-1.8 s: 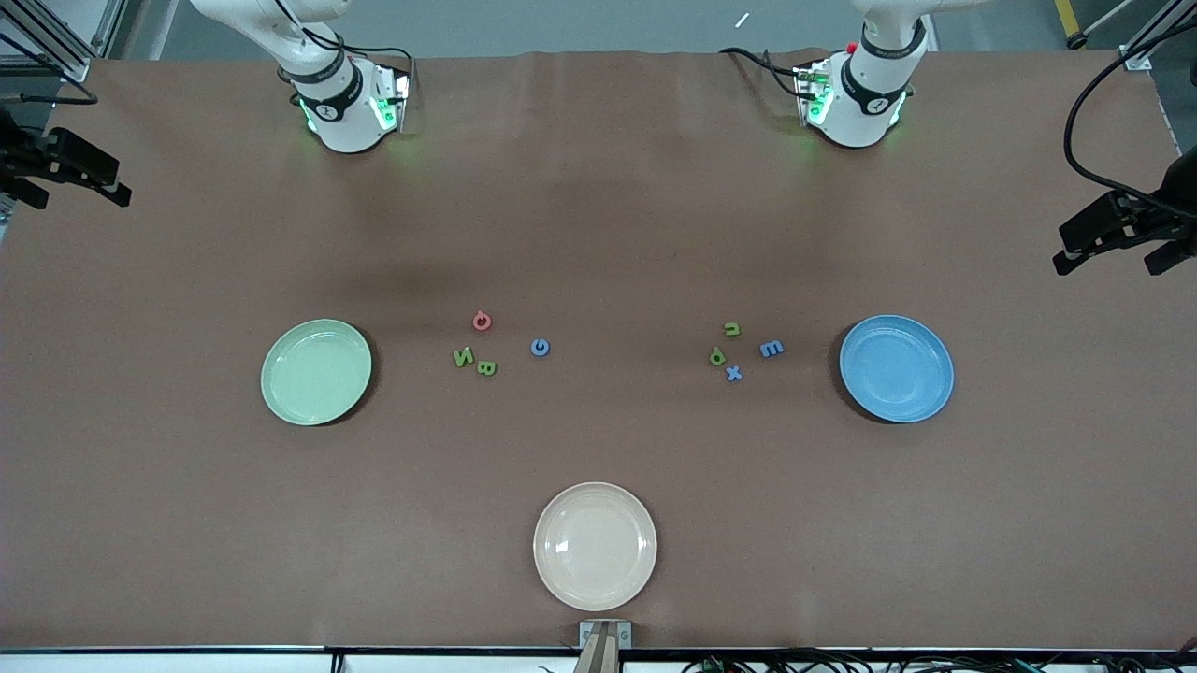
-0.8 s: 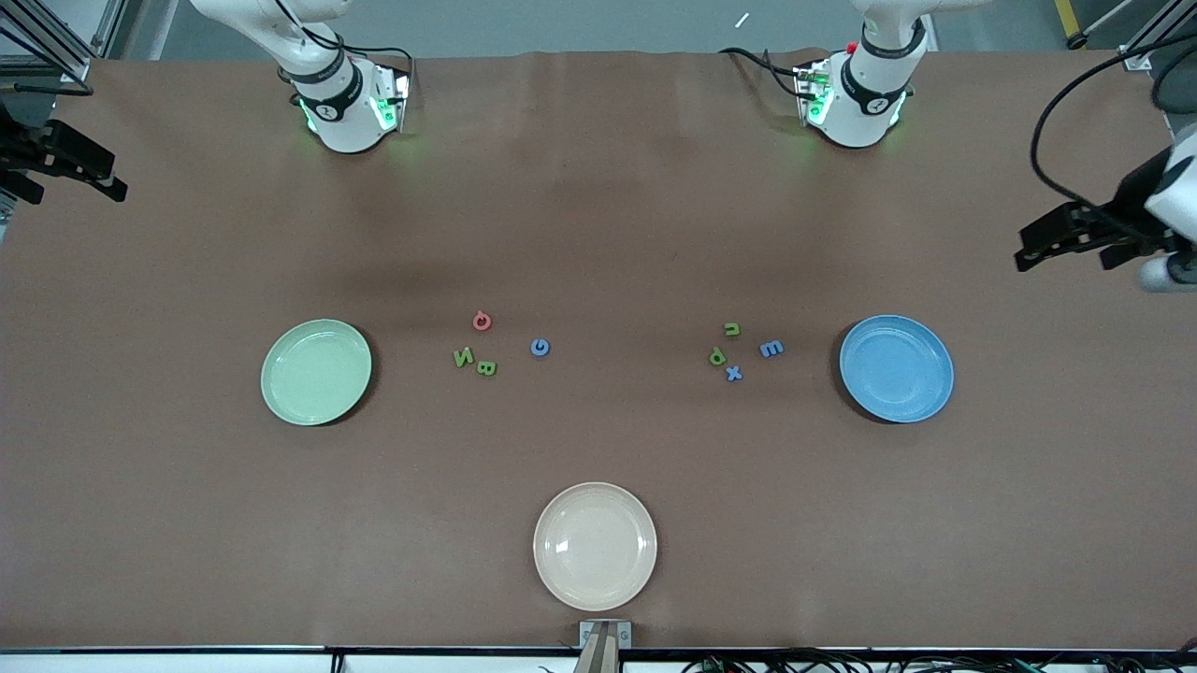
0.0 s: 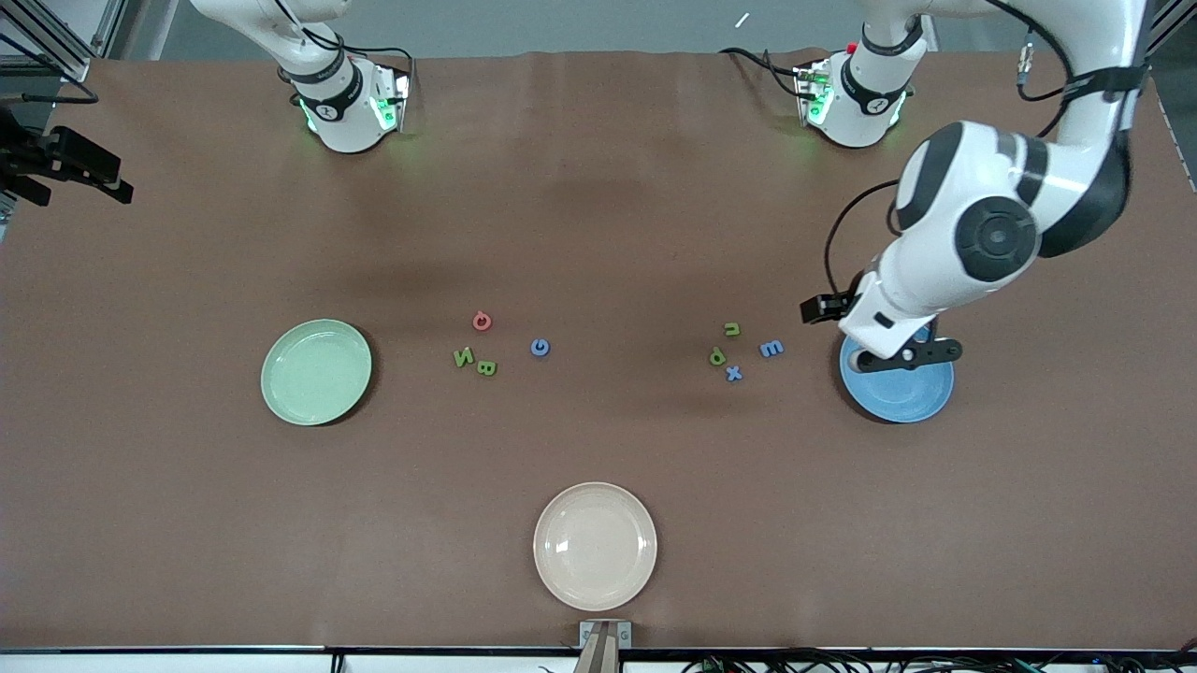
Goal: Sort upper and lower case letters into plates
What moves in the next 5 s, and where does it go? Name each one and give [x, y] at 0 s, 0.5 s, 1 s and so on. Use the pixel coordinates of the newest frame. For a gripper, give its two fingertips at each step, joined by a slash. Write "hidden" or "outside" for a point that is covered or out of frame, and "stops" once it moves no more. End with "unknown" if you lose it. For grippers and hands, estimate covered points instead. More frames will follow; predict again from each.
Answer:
green letter N: [464, 357] [464, 357] [464, 357] [464, 357] [464, 357] [464, 357] [464, 357] [460, 360] [433, 363] [361, 364] [324, 363]
blue letter m: [771, 350] [771, 350] [771, 350] [771, 350] [771, 350] [777, 354] hidden hidden hidden hidden [893, 348]
robot's left gripper: [812, 319]/[870, 310] [751, 329]/[799, 318] [748, 340]/[793, 327] [746, 351]/[785, 337] [755, 353]/[782, 344] [759, 354]/[778, 348] [810, 360]/[831, 355] [892, 350]/[914, 349] [890, 344]/[912, 344] [885, 347]/[906, 347] [857, 351]/[908, 353]
robot's right gripper: [54, 200]/[130, 197] [88, 258]/[159, 256] [149, 280]/[209, 301] [275, 299]/[315, 338] [388, 325]/[416, 365] [425, 336]/[449, 372] [449, 339]/[468, 371] [459, 351]/[470, 369] [428, 361]/[438, 375] [342, 360]/[354, 373] [312, 360]/[323, 372]

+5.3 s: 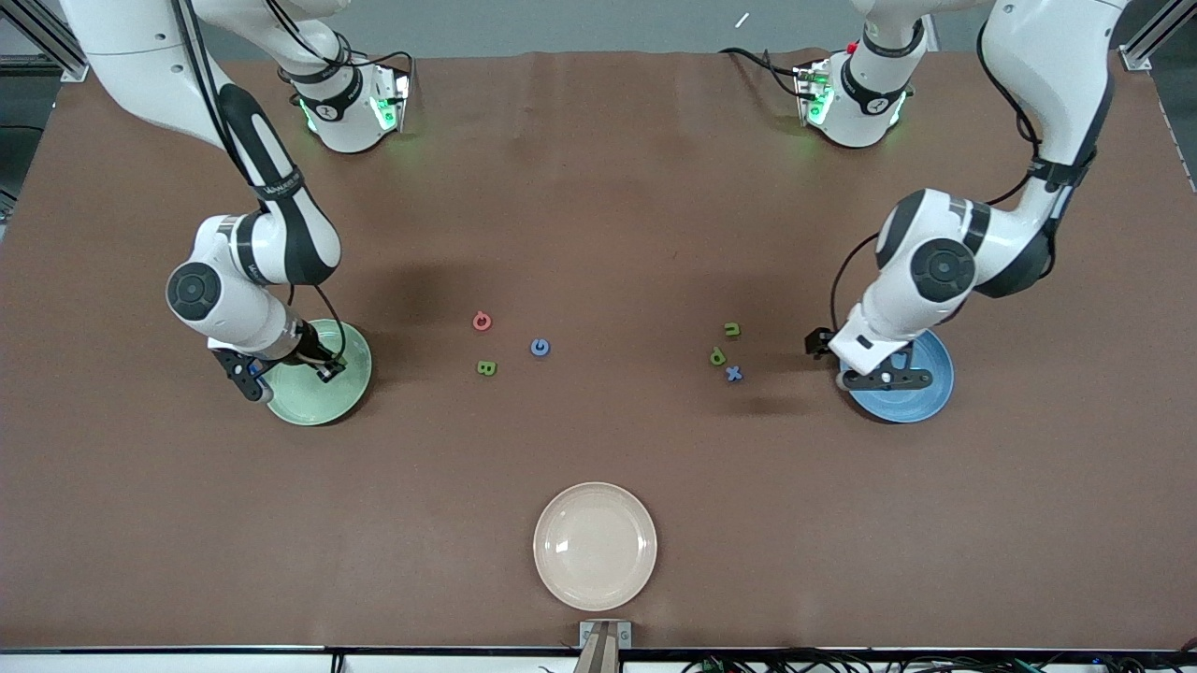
robot's left gripper: [814, 356]/[867, 355] [728, 365]/[777, 357] [716, 380]/[762, 373] [711, 380]/[749, 373] [720, 378]/[735, 375] [747, 378]/[761, 375] [833, 369]/[848, 367] [903, 367]/[919, 366] [902, 367]/[917, 368] [904, 371]/[919, 372] [871, 364]/[919, 369]
robot's right gripper: [330, 358]/[340, 370] [341, 354]/[351, 366] [339, 350]/[354, 367] [325, 337]/[357, 375] [402, 340]/[439, 371] [435, 356]/[480, 372] [454, 359]/[497, 369] [467, 356]/[504, 366] [471, 358]/[501, 367] [474, 362]/[498, 369] [462, 369]/[478, 375]

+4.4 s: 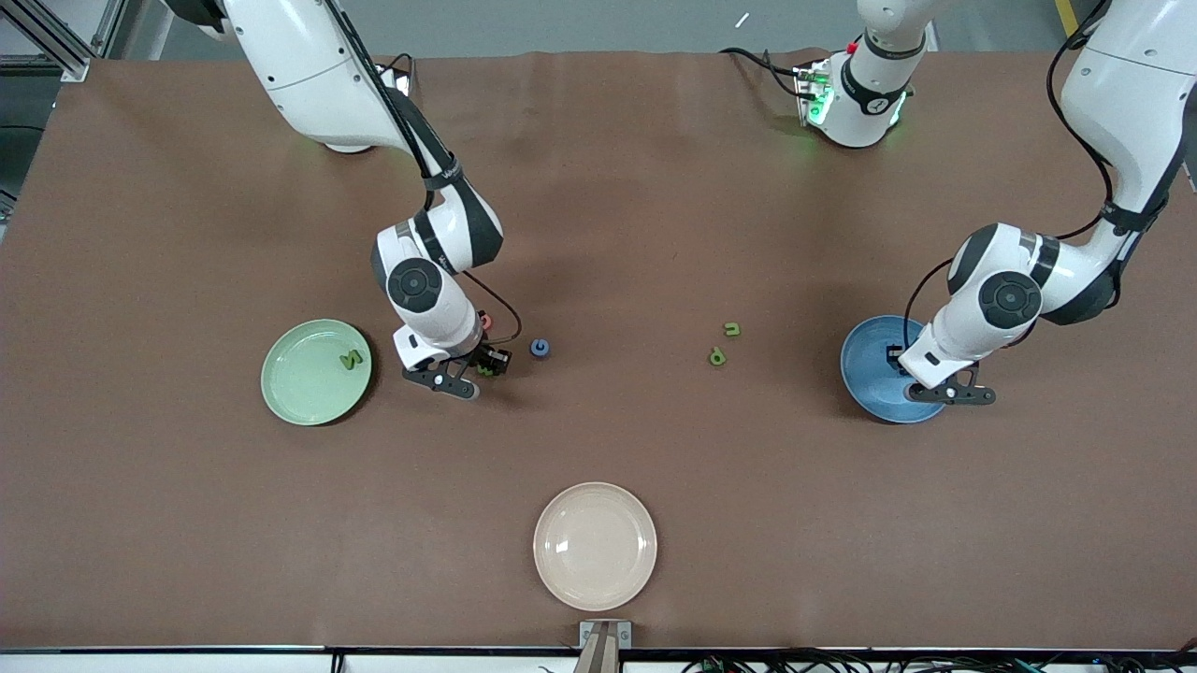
green letter B: [486, 368] hidden hidden hidden hidden [325, 350] stops
robot's left gripper: [903, 371]/[918, 372] [878, 366]/[922, 370] [800, 351]/[852, 350] [707, 329]/[756, 324] [709, 338]/[749, 332] [709, 336]/[739, 332] [716, 336]/[729, 334] [750, 350]/[764, 348] [835, 354]/[849, 352] [871, 357]/[886, 357] [867, 360]/[882, 360]
robot's right gripper: [473, 362]/[499, 369] [468, 368]/[484, 374] [365, 367]/[383, 371] [305, 342]/[322, 346] [317, 347]/[333, 350] [309, 343]/[336, 350] [311, 329]/[355, 346] [423, 325]/[467, 340] [452, 323]/[496, 330] [466, 315]/[502, 320] [471, 316]/[498, 319]

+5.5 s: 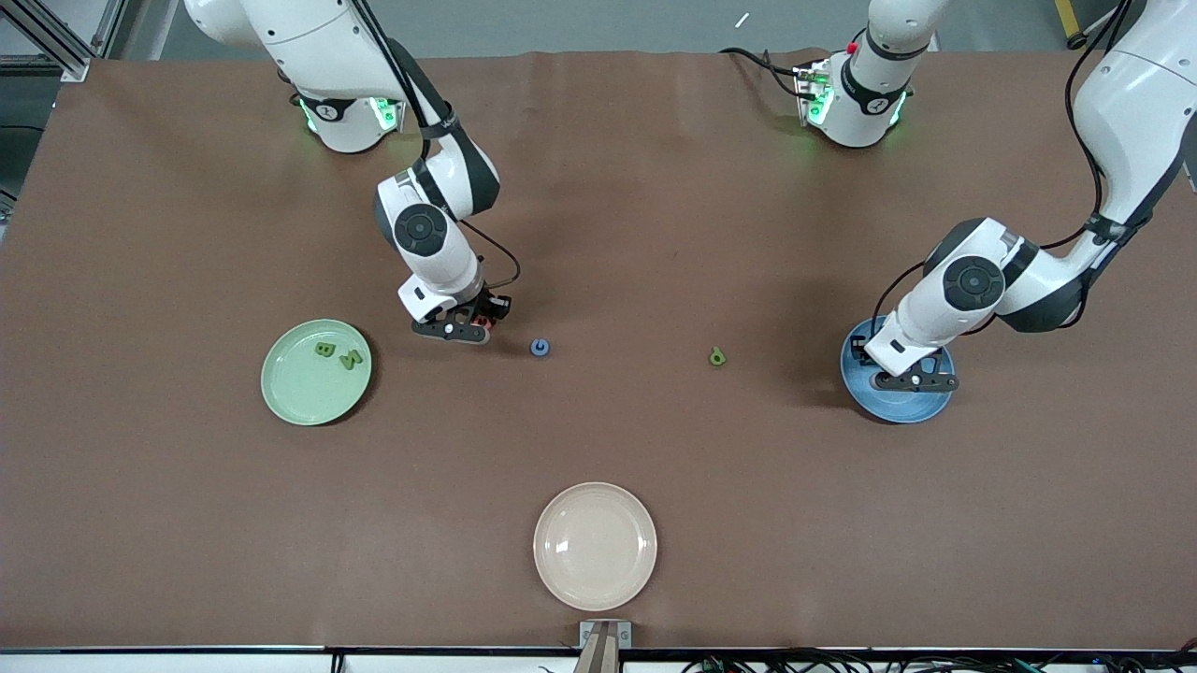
red letter Q: [481, 322] [466, 327] hidden [292, 370] [280, 379] [294, 380] stops
robot's left gripper: [863, 361]/[885, 362] [824, 358]/[875, 361] [749, 358]/[799, 355] [710, 365]/[758, 356] [697, 368]/[740, 357] [704, 367]/[728, 360] [702, 364]/[721, 359] [705, 364]/[718, 360] [736, 383]/[750, 379] [816, 390]/[830, 387] [864, 387]/[879, 385]
robot's right gripper: [477, 317]/[493, 319] [451, 320]/[467, 324] [342, 336]/[359, 340] [303, 356]/[319, 361] [274, 373]/[290, 378] [288, 375]/[305, 379] [294, 369]/[311, 373] [286, 353]/[330, 369] [400, 347]/[440, 377] [510, 334]/[546, 362] [530, 322]/[563, 346]

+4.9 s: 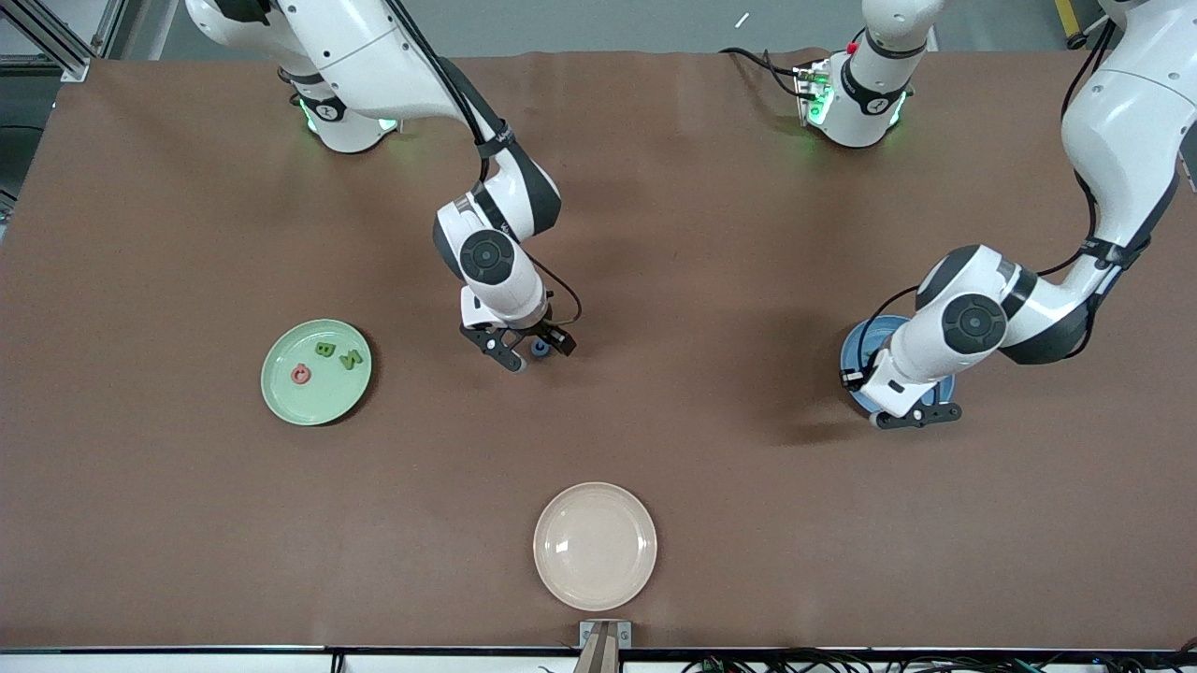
blue letter G: [541, 348] [541, 348] [541, 348] [531, 351] hidden hidden hidden hidden [329, 381] stops
robot's left gripper: [855, 387]/[870, 385] [884, 387]/[899, 386] [897, 386]/[911, 385] [895, 387]/[909, 387] [880, 388]/[921, 386] [882, 395]/[932, 392] [863, 398]/[911, 398] [836, 398]/[887, 396] [835, 381]/[890, 377] [879, 376]/[936, 372] [935, 335]/[999, 332]
robot's right gripper: [529, 321]/[564, 347] [517, 332]/[548, 354] [522, 332]/[549, 351] [524, 344]/[538, 354] [435, 372]/[450, 382] [350, 373]/[365, 382] [310, 379]/[324, 388] [318, 377]/[332, 386] [322, 377]/[336, 386] [311, 368]/[341, 385] [253, 340]/[306, 352]

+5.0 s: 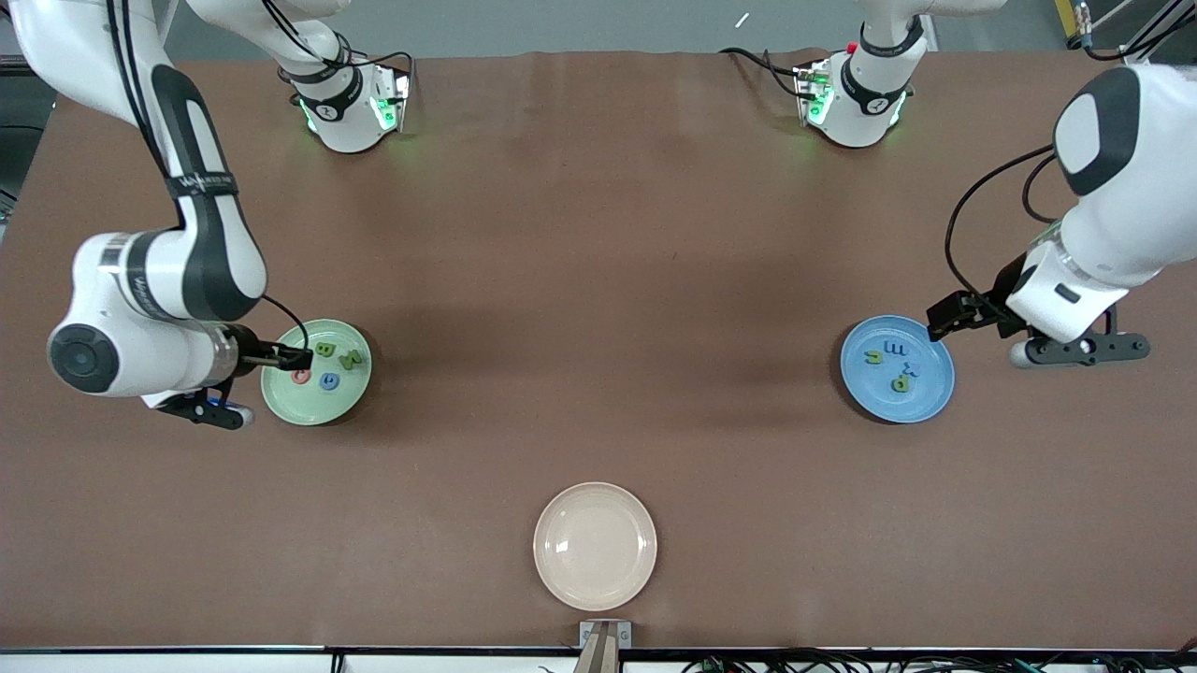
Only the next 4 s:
robot's left gripper: [932, 337]/[996, 334] [975, 300]/[1046, 297] [1015, 290]/[1094, 289] [1044, 269]/[1127, 268] [1038, 268]/[1122, 269] stops
robot's right gripper: [257, 342]/[309, 355] [186, 320]/[245, 322] [113, 299]/[180, 301] [72, 296]/[142, 301] [69, 289]/[140, 293] [65, 273]/[137, 276] [63, 255]/[135, 257] [52, 232]/[125, 231] [36, 214]/[112, 213]

